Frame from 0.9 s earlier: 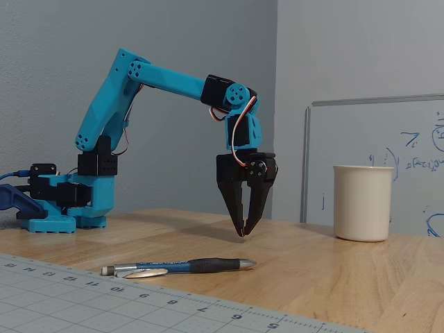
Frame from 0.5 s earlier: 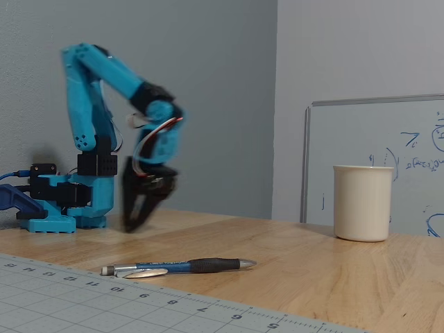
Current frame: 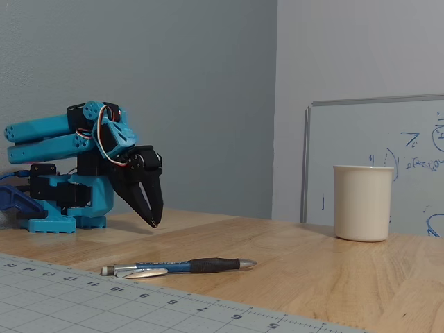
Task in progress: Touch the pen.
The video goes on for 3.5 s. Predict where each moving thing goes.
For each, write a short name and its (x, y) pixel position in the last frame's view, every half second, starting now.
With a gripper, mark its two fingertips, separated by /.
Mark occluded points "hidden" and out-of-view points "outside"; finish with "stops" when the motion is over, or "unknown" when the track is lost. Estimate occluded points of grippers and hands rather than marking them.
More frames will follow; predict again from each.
black robot gripper: (154, 228)/(157, 225) (155, 227)/(158, 224) (160, 212)/(164, 209) (175, 176)/(179, 172) (193, 158)/(196, 154) (203, 187)/(206, 185) (208, 229)/(210, 228) (211, 252)/(213, 253)

